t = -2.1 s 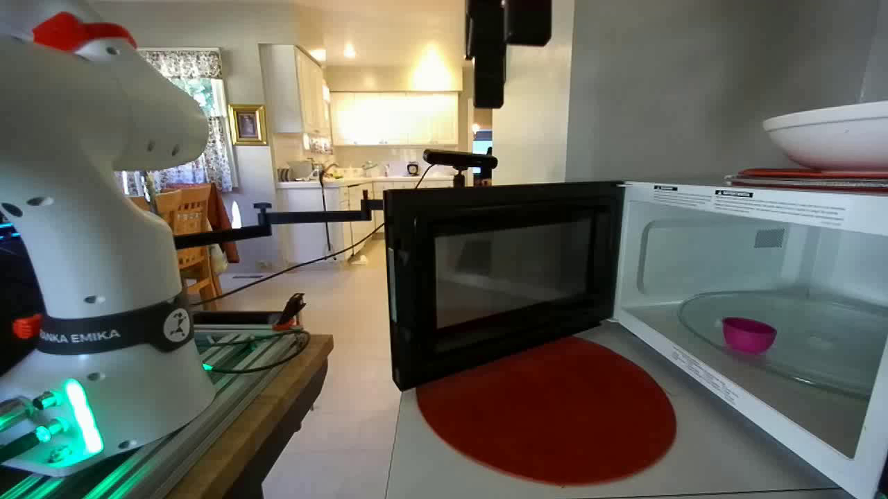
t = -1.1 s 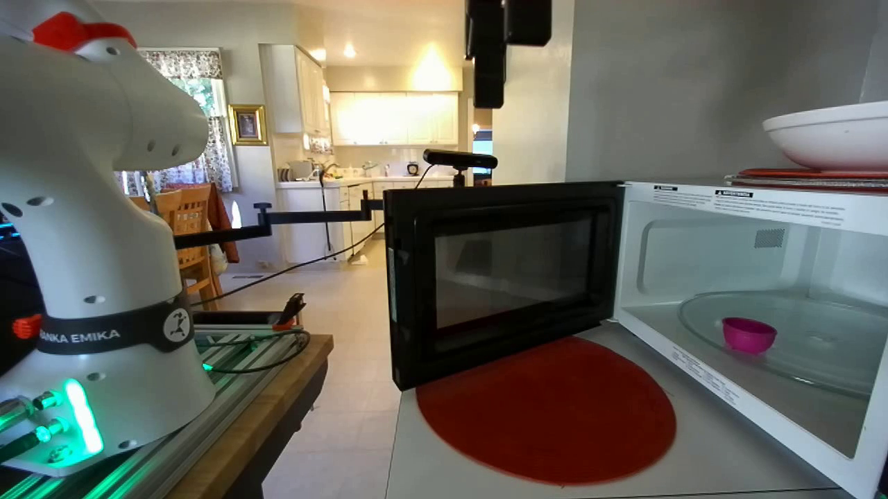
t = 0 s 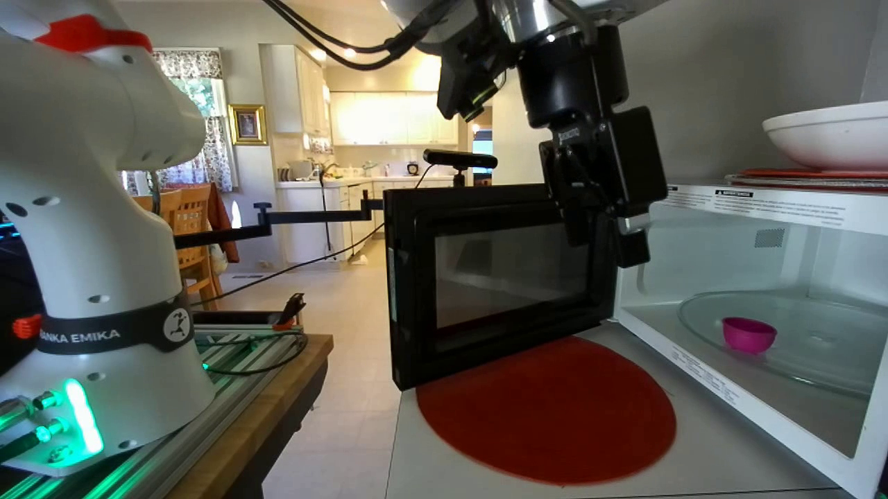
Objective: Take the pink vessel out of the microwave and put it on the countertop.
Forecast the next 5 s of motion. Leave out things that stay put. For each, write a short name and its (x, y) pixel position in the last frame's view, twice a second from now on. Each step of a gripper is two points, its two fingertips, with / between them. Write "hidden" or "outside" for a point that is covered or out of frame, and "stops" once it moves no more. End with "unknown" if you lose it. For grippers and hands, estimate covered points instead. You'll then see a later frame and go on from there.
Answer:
gripper: (635, 262)/(583, 246) (637, 275)/(585, 257) (658, 362)/(611, 323) (663, 293)/(628, 265) (679, 292)/(639, 264) (676, 300)/(637, 271) (697, 319)/(656, 284) (689, 336)/(649, 297) (703, 348)/(657, 308) (717, 356)/(665, 316) (709, 352)/(658, 313)

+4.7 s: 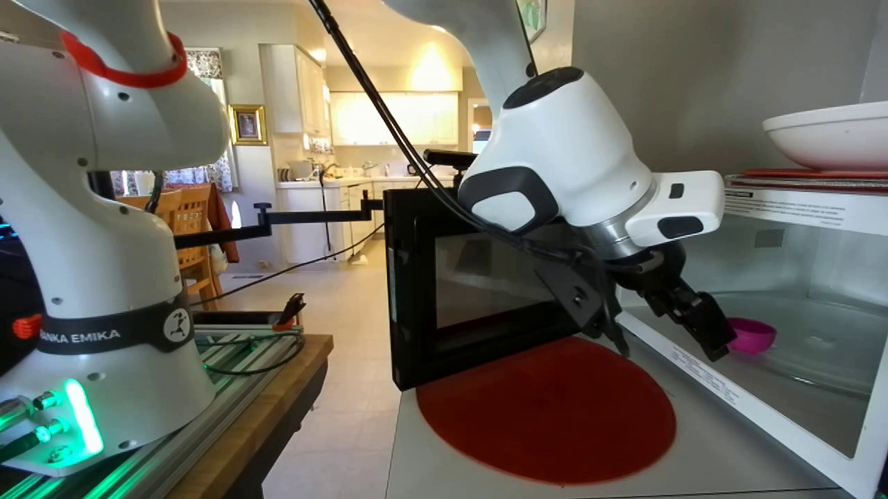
black microwave door: (505, 279) (505, 279) (505, 279) (505, 279) (505, 279) (505, 279) (504, 278) (497, 268) stops
gripper: (716, 354)/(664, 315) (711, 353)/(659, 314) (720, 352)/(665, 312) (727, 365)/(671, 323) (727, 364)/(671, 322) (727, 364)/(671, 322) (701, 364)/(649, 326) (688, 325)/(639, 301) (702, 330)/(649, 306) (732, 340)/(672, 316) (737, 356)/(675, 332)

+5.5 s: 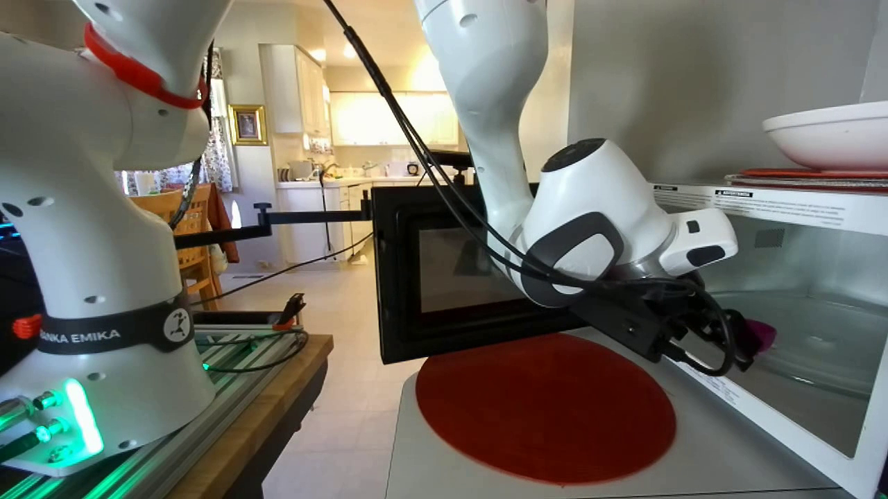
gripper: (741, 363)/(681, 337) (746, 336)/(688, 311) (748, 344)/(689, 318) (789, 350)/(720, 321) (756, 342)/(694, 315) (761, 342)/(699, 315) (761, 343)/(699, 316) (760, 347)/(700, 319) (763, 350)/(703, 321) (753, 348)/(715, 329) (752, 345)/(714, 326)

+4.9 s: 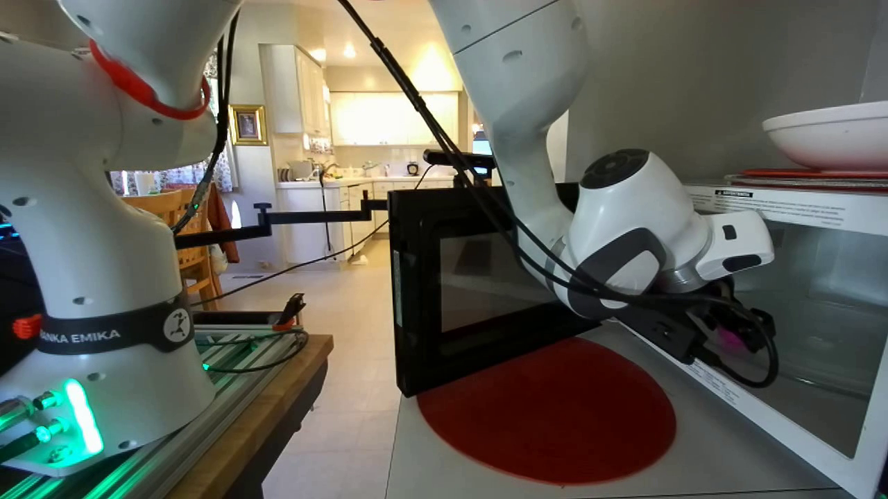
small pink cup: (741, 333) (742, 322) (737, 309) (716, 297) (693, 298) (661, 305) (651, 310) (633, 339) (617, 369) (601, 397) (595, 406)
gripper: (752, 346)/(714, 328) (760, 336)/(721, 319) (752, 326)/(712, 311) (733, 311)/(693, 298) (701, 318)/(662, 305) (675, 322)/(636, 307) (670, 324)/(631, 309) (645, 359)/(609, 338) (630, 395)/(595, 370) (623, 408)/(576, 371) (652, 393)/(594, 358)

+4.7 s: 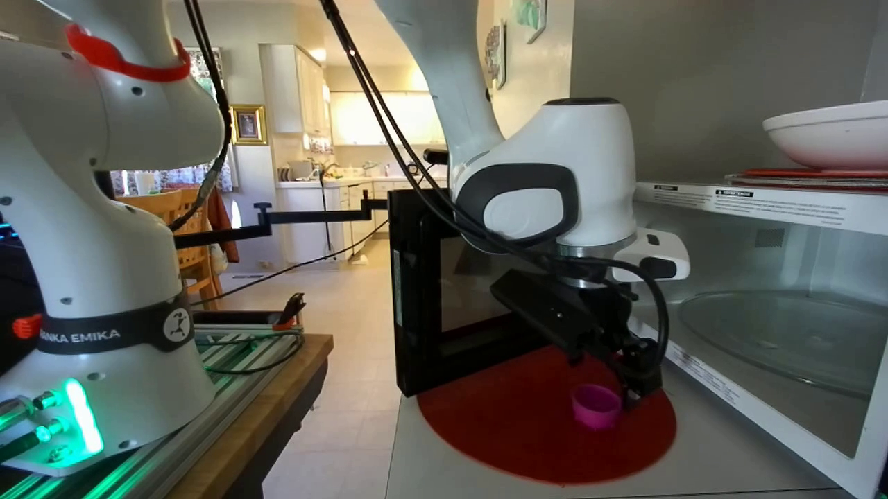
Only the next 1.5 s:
gripper: (628, 406)/(577, 367) (661, 383)/(599, 349) (696, 356)/(620, 316) (713, 344)/(626, 306)

